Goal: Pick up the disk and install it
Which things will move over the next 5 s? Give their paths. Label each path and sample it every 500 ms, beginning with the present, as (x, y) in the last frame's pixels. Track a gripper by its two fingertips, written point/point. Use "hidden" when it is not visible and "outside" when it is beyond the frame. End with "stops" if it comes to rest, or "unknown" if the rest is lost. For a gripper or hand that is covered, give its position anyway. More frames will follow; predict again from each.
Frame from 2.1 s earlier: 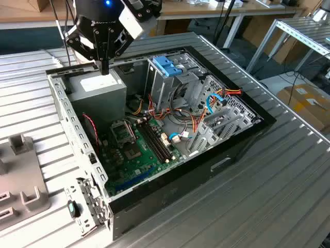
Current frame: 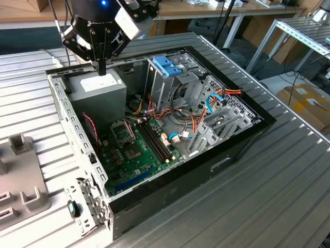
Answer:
gripper: (104, 75)/(103, 75) (103, 75)/(103, 75) (102, 75)/(102, 75) (101, 76)/(101, 76) (100, 76)/(100, 76) (98, 76)/(98, 76) (97, 77)/(97, 77) (96, 77)/(95, 77) (94, 77)/(94, 77) (92, 78)/(92, 78) (91, 78)/(91, 78)

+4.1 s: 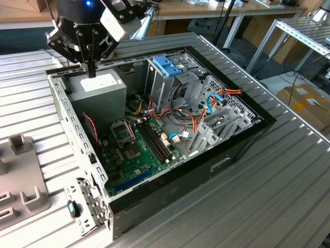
gripper: (93, 77)/(93, 78) (92, 78)/(92, 78) (91, 78)/(91, 78) (90, 78)/(89, 78) (88, 79)/(88, 79) (87, 79)/(87, 79) (86, 80)/(85, 80) (84, 80)/(84, 80) (83, 80)/(83, 80) (80, 81)/(79, 81) (76, 82)/(76, 82)

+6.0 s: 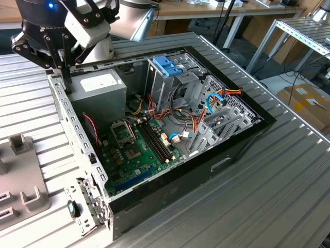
gripper: (69, 84)/(69, 84) (64, 85)/(64, 85) (59, 86)/(59, 86) (55, 87)/(55, 87) (51, 88)/(50, 88) (45, 89)/(45, 89) (40, 91)/(39, 91) (34, 92)/(33, 92) (26, 94)/(26, 94) (20, 95)/(19, 95) (14, 97)/(13, 97)

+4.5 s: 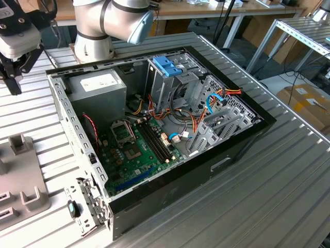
gripper: (20, 95)/(19, 95) (14, 97)/(13, 97) (7, 98)/(7, 98) (0, 100)/outside outside outside outside outside outside stops

